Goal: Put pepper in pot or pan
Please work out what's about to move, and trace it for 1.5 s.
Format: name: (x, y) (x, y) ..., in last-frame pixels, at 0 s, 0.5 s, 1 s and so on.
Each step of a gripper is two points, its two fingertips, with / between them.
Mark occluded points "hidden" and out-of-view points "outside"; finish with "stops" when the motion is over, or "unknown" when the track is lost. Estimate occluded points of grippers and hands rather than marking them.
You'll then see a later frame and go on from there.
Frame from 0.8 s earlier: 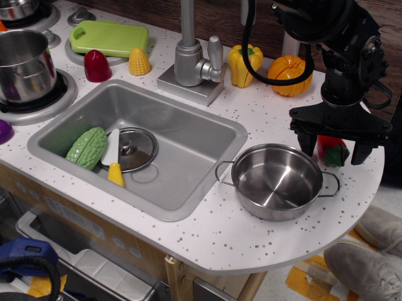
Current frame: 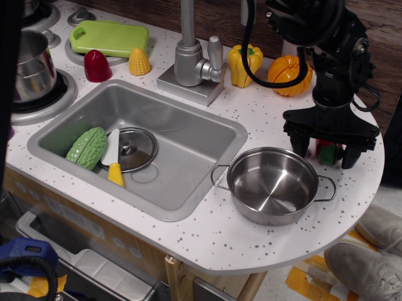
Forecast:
red pepper with green stem: (329, 144) (325, 139) (319, 114) (299, 107)
black gripper: (299, 158)/(347, 168) (303, 154)/(339, 161) (296, 129)/(329, 138) (275, 122)/(310, 132)

